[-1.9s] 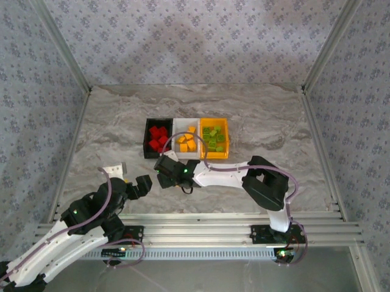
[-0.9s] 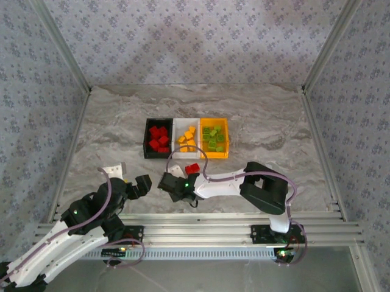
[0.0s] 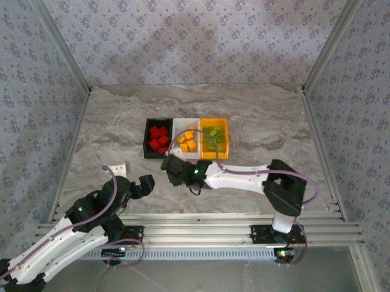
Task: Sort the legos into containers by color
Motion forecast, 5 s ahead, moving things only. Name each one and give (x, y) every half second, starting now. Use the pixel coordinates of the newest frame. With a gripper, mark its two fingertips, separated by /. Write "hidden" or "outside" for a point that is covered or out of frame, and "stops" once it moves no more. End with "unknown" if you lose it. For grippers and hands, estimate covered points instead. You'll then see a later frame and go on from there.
robot's left gripper: (130, 181)/(150, 177) (137, 180)/(157, 176) (147, 178)/(167, 176) (173, 169)/(190, 171) (183, 167)/(193, 168) (180, 170)/(185, 170) (169, 166)/(182, 166) (178, 170)/(189, 172) (175, 165)/(180, 165) (153, 145)/(158, 144) (153, 132)/(168, 129)
robot's right gripper: (173, 173)/(180, 170) (181, 132)/(188, 131) (178, 128)/(193, 127) (200, 148)/(216, 147) (212, 151)/(228, 152) (215, 152)/(231, 153) (216, 154)/(233, 155) (219, 154)/(236, 156) (220, 155)/(237, 157) (221, 156)/(238, 158) (217, 164)/(234, 165)

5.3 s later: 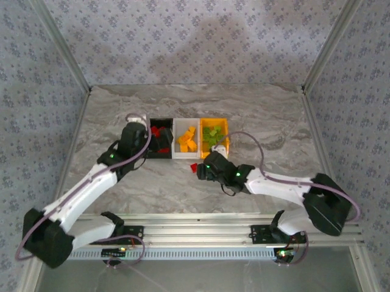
red lego brick: (195, 168) hidden (184, 165) (171, 149) (158, 133) (155, 128) stops
robot's left gripper: (148, 137)/(168, 132) (135, 174)/(153, 167) (130, 178)/(149, 170) (128, 180)/(146, 172) (128, 181)/(146, 172) (124, 166)/(144, 157) (98, 140)/(121, 133) (104, 145)/(125, 141) stops
robot's right gripper: (201, 168)/(219, 167) (189, 169)/(203, 167) (187, 170)/(194, 168) (156, 136)/(164, 134) (155, 126)/(170, 123) (185, 132)/(207, 129) (227, 143)/(250, 147) (241, 146)/(264, 152) (254, 143)/(278, 149) (270, 145)/(291, 150) (265, 140)/(286, 143)

